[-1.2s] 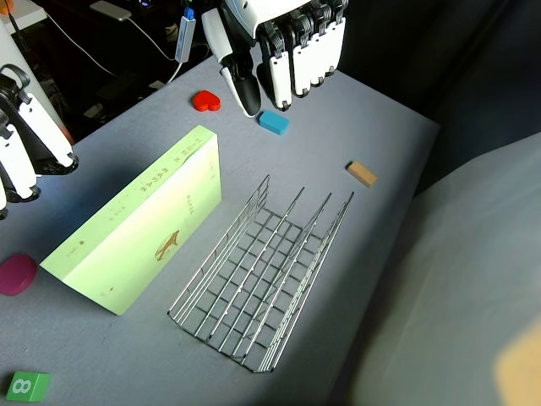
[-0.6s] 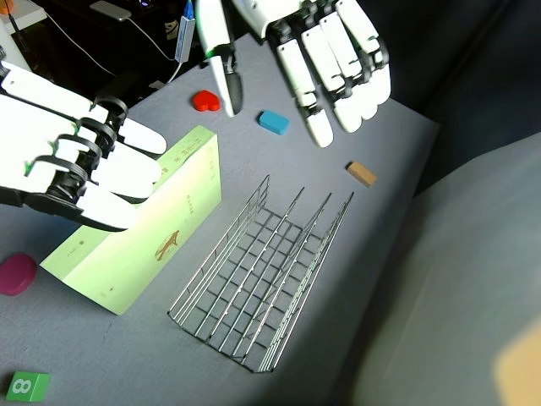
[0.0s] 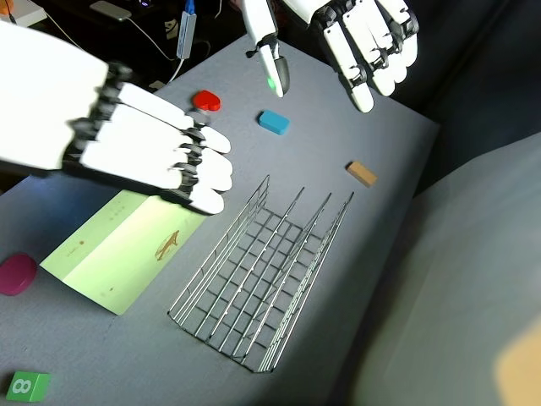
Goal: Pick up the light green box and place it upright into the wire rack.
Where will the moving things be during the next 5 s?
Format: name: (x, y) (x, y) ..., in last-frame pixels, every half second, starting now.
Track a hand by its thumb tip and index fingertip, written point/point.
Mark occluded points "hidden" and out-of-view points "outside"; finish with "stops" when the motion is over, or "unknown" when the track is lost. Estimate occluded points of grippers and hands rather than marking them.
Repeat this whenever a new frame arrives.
light green box: (139, 220) (139, 220) (139, 220) (139, 220) (134, 217) (128, 208) (134, 196) (173, 183) (213, 169) (222, 185) (230, 200)
left robot hand: (118, 148)/(228, 149) (139, 140)/(242, 142) (139, 158)/(237, 166) (139, 170)/(231, 181) (141, 174)/(199, 184) (141, 165)/(184, 174) (146, 147)/(198, 158) (180, 122)/(239, 130) (213, 97)/(279, 101) (221, 123)/(287, 129) (228, 142)/(289, 152)
right robot hand: (281, 95)/(367, 110) (291, 90)/(367, 104) (290, 90)/(364, 104) (288, 90)/(363, 104) (287, 90)/(362, 105) (289, 88)/(363, 103) (292, 85)/(366, 99) (291, 85)/(365, 100) (290, 86)/(363, 101) (286, 86)/(359, 102) (284, 86)/(357, 102)

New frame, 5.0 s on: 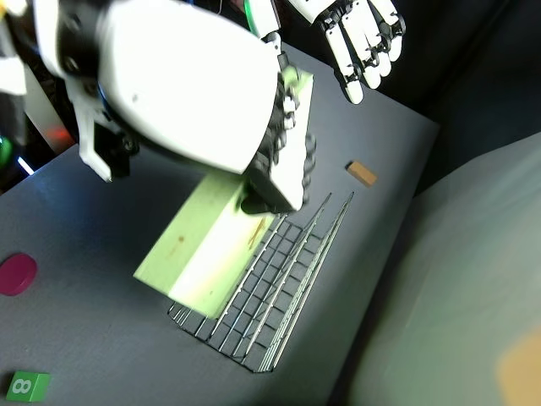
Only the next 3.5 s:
light green box: (230, 200) (235, 218) (233, 233) (230, 246) (228, 251) (229, 250) stops
left robot hand: (228, 142)/(289, 152) (232, 167)/(289, 178) (230, 187)/(282, 196) (228, 204)/(276, 213) (225, 211)/(273, 220) (222, 204)/(287, 214) (218, 195)/(304, 206) (203, 169)/(320, 182)
right robot hand: (284, 86)/(357, 102) (282, 87)/(356, 102) (271, 90)/(344, 107) (261, 93)/(333, 111) (257, 94)/(331, 113) (246, 101)/(321, 121) (232, 108)/(309, 131) (216, 116)/(297, 145)

